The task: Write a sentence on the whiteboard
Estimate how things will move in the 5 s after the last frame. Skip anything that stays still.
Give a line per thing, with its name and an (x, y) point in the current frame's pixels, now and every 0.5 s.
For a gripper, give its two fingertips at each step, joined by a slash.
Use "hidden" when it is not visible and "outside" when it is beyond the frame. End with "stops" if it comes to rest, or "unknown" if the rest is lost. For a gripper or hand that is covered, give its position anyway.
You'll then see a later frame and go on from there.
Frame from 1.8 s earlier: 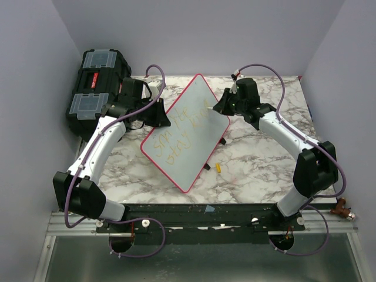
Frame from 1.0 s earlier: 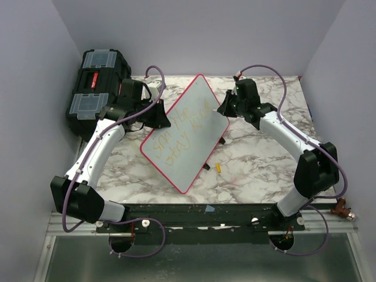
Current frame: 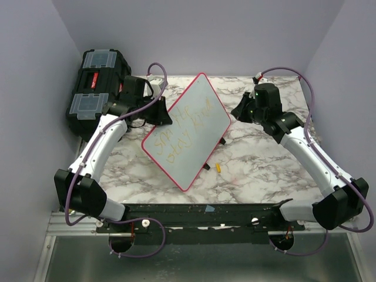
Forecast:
robot's left gripper: (170, 121)/(171, 121) (170, 119)/(172, 120) (165, 120)/(170, 121) (163, 120)/(169, 122) (161, 121)/(170, 123) (160, 122)/(169, 124) (158, 121)/(169, 124) (156, 118)/(169, 121) (150, 112)/(165, 116) (160, 120)/(176, 122) (196, 144)/(209, 146)
robot's right gripper: (233, 112)/(235, 112) (235, 113)/(236, 113) (235, 116)/(236, 116) (235, 118)/(237, 118) (235, 118)/(237, 118) (235, 119)/(237, 119) (235, 120)/(237, 120) (235, 119)/(236, 119) (235, 119)/(236, 119) (236, 110)/(237, 110) (244, 105)/(246, 106)

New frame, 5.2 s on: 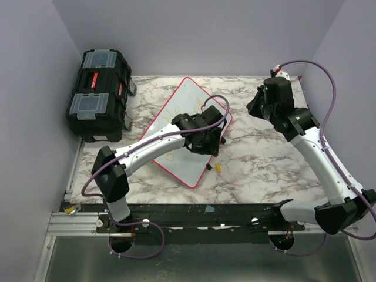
yellow marker cap: (219, 168) (219, 168) (219, 168) (219, 168) (219, 168) (222, 167) (223, 166) (223, 158) (216, 140) (199, 127) (185, 117)
robot's left gripper: (204, 154)/(216, 155) (218, 167)/(225, 167) (219, 168)/(226, 168) (216, 169)/(224, 168) (217, 169)/(222, 169) (221, 169)/(222, 169) (222, 168)/(222, 168) (222, 160)/(222, 160) (213, 143)/(213, 143) (194, 127)/(194, 127) (185, 126)/(185, 126)
robot's right gripper: (250, 105)/(251, 106) (258, 106)/(259, 106) (258, 106)/(260, 107) (259, 107)/(261, 108) (259, 108)/(261, 108) (259, 110)/(260, 110) (260, 109)/(261, 110) (265, 105)/(267, 105) (270, 100)/(272, 100) (267, 98)/(269, 99) (258, 98)/(259, 98)

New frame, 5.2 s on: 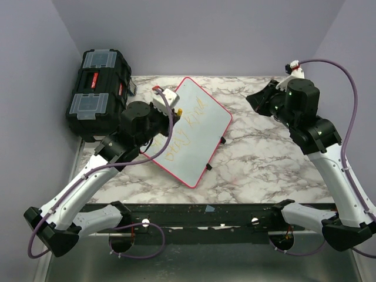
white marker pen: hidden (233, 93) (226, 89) (222, 86) (220, 86) (220, 85) (220, 85) (219, 85) (220, 85) (222, 81) (223, 77)
yellow marker cap: (179, 113) (179, 87) (184, 77) (192, 76) (197, 76) (197, 75) (198, 76) (199, 76) (200, 76) (206, 73) (209, 69)
robot's left gripper: (178, 115)/(178, 115) (179, 88)/(180, 88) (185, 80)/(186, 79) (195, 75)/(195, 75) (198, 80)/(198, 80) (199, 76)/(199, 76) (200, 78)/(200, 77) (201, 78)/(201, 78) (204, 79)/(204, 79) (211, 74)/(211, 74) (212, 74)/(212, 74)
robot's right gripper: (248, 97)/(250, 97) (230, 91)/(231, 91) (225, 88)/(226, 87) (220, 85)/(221, 85) (220, 85)/(220, 84) (219, 84)/(220, 84) (220, 83)/(221, 82) (220, 83)/(221, 83) (220, 83)/(221, 83) (222, 77)/(223, 77) (221, 77)/(222, 76)

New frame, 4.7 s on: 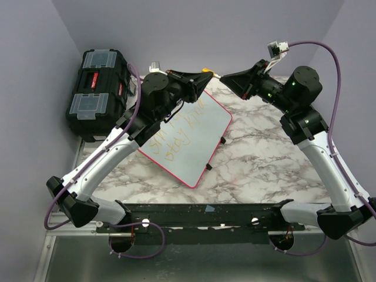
white marker pen: (223, 79) (224, 75) (228, 73) (231, 72) hidden (230, 97) (236, 119) (241, 144) (244, 154) (247, 158) (242, 153)
yellow marker cap: (208, 72) (209, 68) (213, 65) (216, 63) hidden (216, 89) (226, 117) (236, 149) (240, 163) stops
robot's left gripper: (212, 75)/(212, 74) (214, 71)/(214, 71) (220, 64)/(220, 64) (222, 70)/(222, 70) (232, 85)/(232, 85) (212, 114)/(219, 98) (171, 120)/(179, 105) (153, 130)/(164, 118) (148, 136)/(160, 125) (142, 138)/(155, 127) (134, 138)/(148, 128)
robot's right gripper: (222, 77)/(222, 77) (222, 74)/(223, 74) (225, 69)/(227, 68) (226, 73)/(227, 72) (213, 88)/(214, 86) (221, 95)/(222, 94) (237, 115)/(238, 114) (239, 148)/(241, 148) (240, 163)/(241, 163) (229, 154)/(250, 155) (232, 136)/(255, 138)

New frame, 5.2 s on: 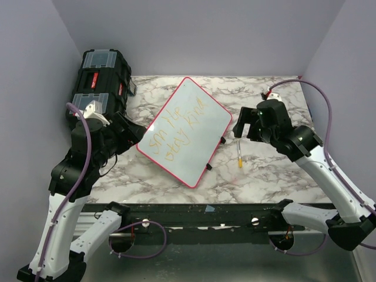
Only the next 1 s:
robot's left gripper: (129, 137)/(144, 128) (134, 134)/(153, 130) (138, 128)/(157, 129)
robot's right gripper: (235, 128)/(257, 131) (232, 127)/(252, 130) (229, 132)/(248, 135)

